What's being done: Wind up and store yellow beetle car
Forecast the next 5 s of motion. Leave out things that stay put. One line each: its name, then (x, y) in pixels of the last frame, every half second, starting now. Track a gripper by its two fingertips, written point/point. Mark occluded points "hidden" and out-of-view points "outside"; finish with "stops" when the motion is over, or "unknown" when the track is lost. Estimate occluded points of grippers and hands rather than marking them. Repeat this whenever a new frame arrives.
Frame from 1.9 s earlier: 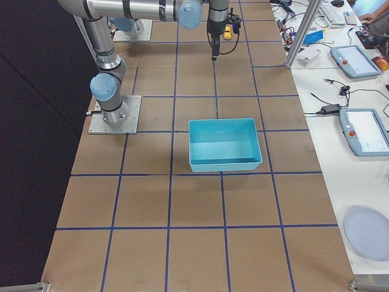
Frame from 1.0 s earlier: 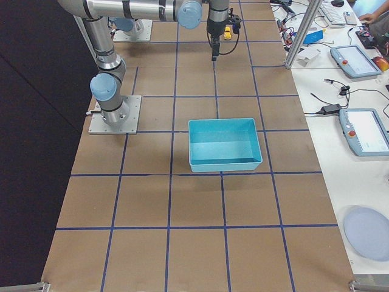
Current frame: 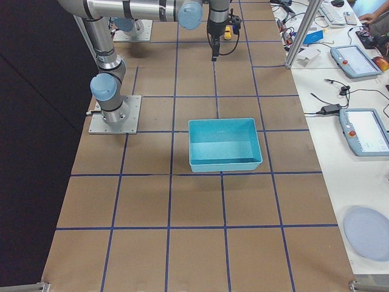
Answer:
robot's left gripper: (220, 15)/(215, 22) (223, 20)/(213, 24) (229, 23)/(216, 24) (234, 26)/(222, 26) (234, 28)/(222, 28) (232, 30)/(221, 30) (232, 31)/(221, 32) (230, 31)/(223, 32) stops

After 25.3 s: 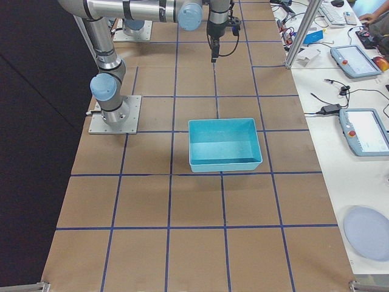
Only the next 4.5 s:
robot's left gripper: (225, 16)/(220, 16) (224, 15)/(219, 15) (224, 14)/(219, 14) (224, 14)/(218, 14) (224, 14)/(218, 14) (223, 13)/(218, 13) (224, 13)/(217, 12) (227, 7)/(215, 8) (221, 6)/(210, 9) outside/(206, 4)

